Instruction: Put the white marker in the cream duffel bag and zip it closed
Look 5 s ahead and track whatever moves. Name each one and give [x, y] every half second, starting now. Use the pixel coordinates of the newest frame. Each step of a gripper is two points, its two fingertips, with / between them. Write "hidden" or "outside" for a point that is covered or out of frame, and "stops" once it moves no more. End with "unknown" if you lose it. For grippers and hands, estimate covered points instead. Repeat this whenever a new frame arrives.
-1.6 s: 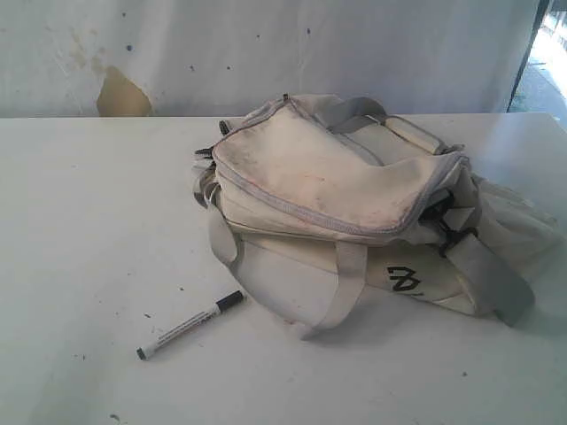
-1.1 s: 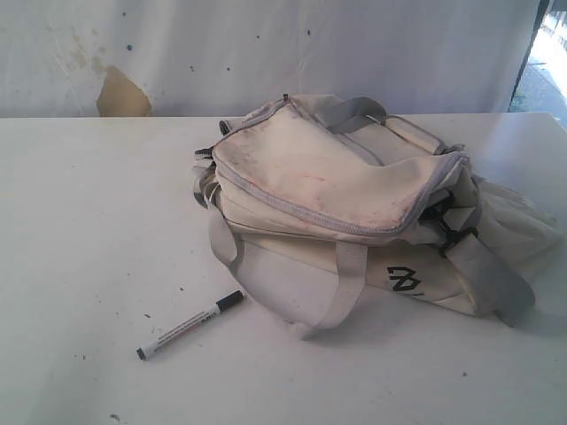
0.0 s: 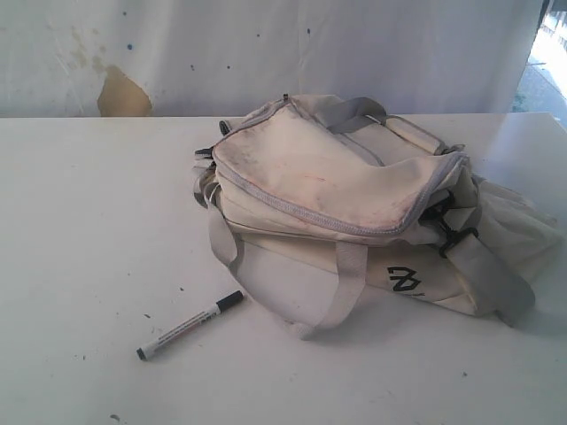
robot's left gripper: outside outside outside outside outside/[45, 200] [49, 183]/[103, 168] [117, 162]/[163, 147] [168, 142]/[211, 120] [206, 158]/[248, 137] [213, 153]/[257, 134] [244, 163]/[246, 162]
robot's right gripper: outside outside outside [545, 229]/outside [510, 242]/[557, 263] [515, 167]/[563, 189] [470, 176]/[511, 201] [435, 181]/[470, 210] [426, 164]/[458, 195] [407, 190]/[439, 216] [420, 213]/[423, 216]

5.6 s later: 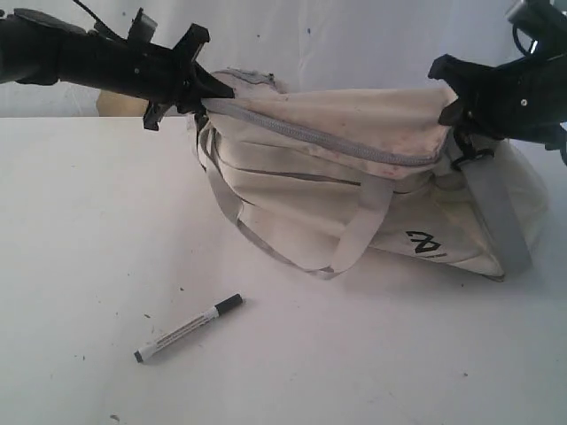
cream duffel bag: [365, 170] [348, 176] [334, 188] [329, 209] [328, 212] [322, 207] [308, 193] [294, 178] [282, 177] [271, 194] [263, 205]
robot's left gripper: [232, 97]/[233, 95] [212, 94]/[214, 92] [213, 138]/[215, 137] [168, 168]/[208, 151] [157, 136]/[201, 115] [181, 155]/[221, 132] [204, 162]/[211, 158] [173, 100]/[178, 94] [165, 157]/[171, 151] [143, 177]/[170, 150] [136, 153]/[168, 112]
robot's right gripper: [447, 119]/[451, 121] [440, 107]/[444, 109] [428, 126]/[431, 128] [438, 129]/[491, 144] [433, 115]/[482, 138] [403, 175]/[448, 198] [409, 207]/[413, 209] [423, 86]/[426, 88] [413, 114]/[429, 120] [404, 84]/[447, 106] [345, 89]/[379, 110]

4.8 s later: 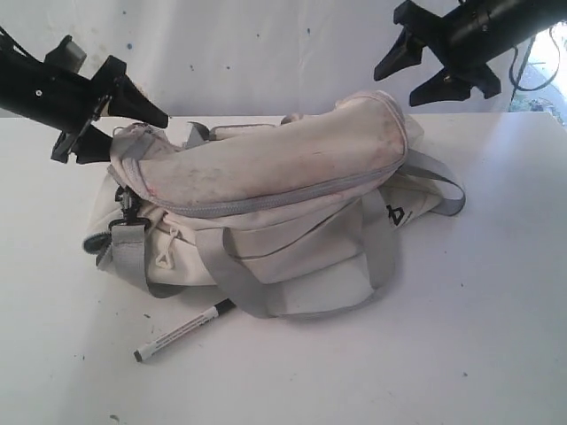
cream duffel bag: [264, 204] [262, 208] [260, 213] stops
white marker: [189, 328] [187, 322] [186, 316] [185, 313] [185, 313] [185, 313] [185, 316] [184, 321] stops
robot's left gripper: [140, 162]/[173, 124] [104, 158]/[140, 115] [94, 151]/[121, 100] [122, 158]/[135, 116] [121, 164]/[135, 121] [136, 155]/[140, 145] [130, 112]/[131, 109] [159, 128]/[160, 129] [165, 128]/[185, 138] [114, 134]/[149, 98] [120, 160]/[150, 123]
robot's right gripper: [371, 79]/[405, 102] [315, 107]/[350, 126] [289, 128]/[327, 142] [292, 128]/[330, 139] [294, 128]/[333, 139] [295, 128]/[333, 139] [295, 129]/[334, 139] [298, 131]/[337, 141] [298, 130]/[337, 140] [280, 124]/[315, 134] [238, 97]/[273, 105]

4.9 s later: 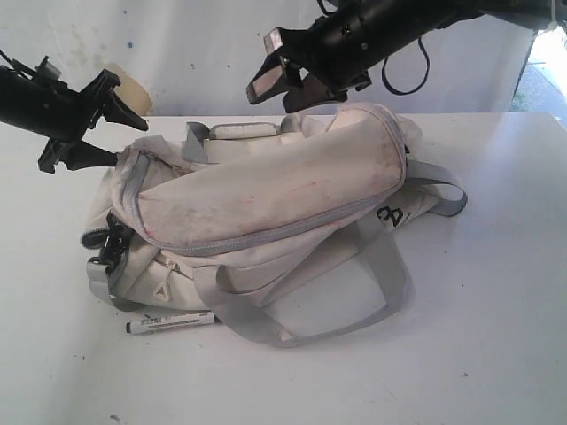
cream duffel bag: [258, 216] [257, 216] [256, 214] [255, 213] [255, 213] [255, 213] [255, 213] [252, 213] [246, 212] stops
robot's left gripper: [118, 163]/[151, 124] [145, 143]/[152, 135] [154, 115]/[155, 113] [155, 105]/[155, 103] [155, 106]/[155, 104] [151, 117]/[152, 115] [146, 115]/[146, 114] [134, 118]/[134, 116] [116, 124]/[116, 122] [110, 127]/[111, 126] [110, 131]/[112, 128]
robot's right gripper: [245, 101]/[280, 109] [205, 91]/[242, 94] [174, 132]/[211, 127] [153, 138]/[185, 115] [166, 152]/[183, 140] [169, 159]/[171, 158] [153, 152]/[156, 152] [186, 228]/[189, 227] [215, 210]/[219, 210] [258, 220]/[261, 219] [280, 235]/[283, 234]

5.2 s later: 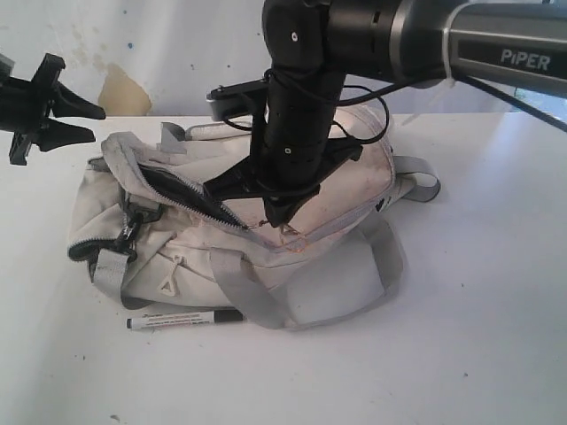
robot's left gripper: [100, 138]/[111, 116] [87, 133]/[107, 98] [104, 168]/[128, 130] [128, 222]/[149, 179] [154, 228]/[184, 176] [173, 225]/[205, 178] [183, 199]/[184, 197] [160, 194]/[161, 192] [158, 202]/[159, 200] [140, 225]/[170, 188] [60, 217]/[103, 209]
robot's right gripper: [275, 223]/[278, 222] [242, 204]/[245, 203] [239, 201]/[242, 200] [239, 201]/[242, 200] [237, 201]/[240, 200] [237, 201]/[239, 201] [247, 209]/[250, 208] [365, 169]/[367, 167] [410, 146]/[414, 145] [326, 173]/[359, 165] [265, 171]/[293, 166]

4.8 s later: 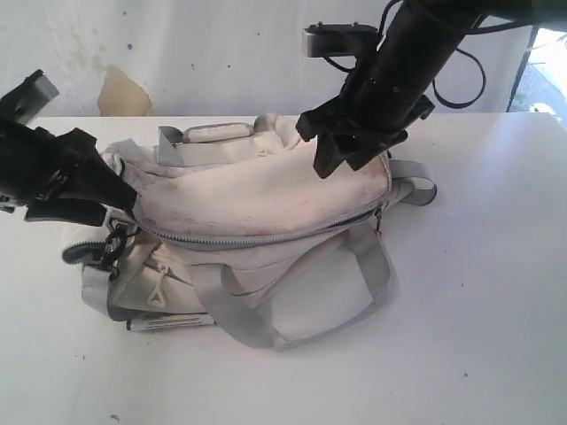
white marker: [185, 321] [185, 321] [185, 321] [185, 321] [185, 321] [185, 321] [185, 321] [185, 321] [187, 320] [195, 319] [199, 318]
robot's left gripper: [106, 221]/[139, 206] [2, 219]/[57, 215] outside/[15, 254] outside/[14, 252] outside/[18, 246] outside/[11, 256] outside [67, 284]/[96, 316] [116, 304]/[141, 338] [140, 314]/[161, 348] [148, 292]/[166, 326]
robot's right gripper: [315, 174]/[346, 166] [203, 186]/[227, 175] [151, 236]/[170, 207] [148, 243]/[162, 211] [163, 223]/[165, 220] [166, 219]/[168, 216] [224, 154]/[227, 152] [253, 102]/[257, 100] stops

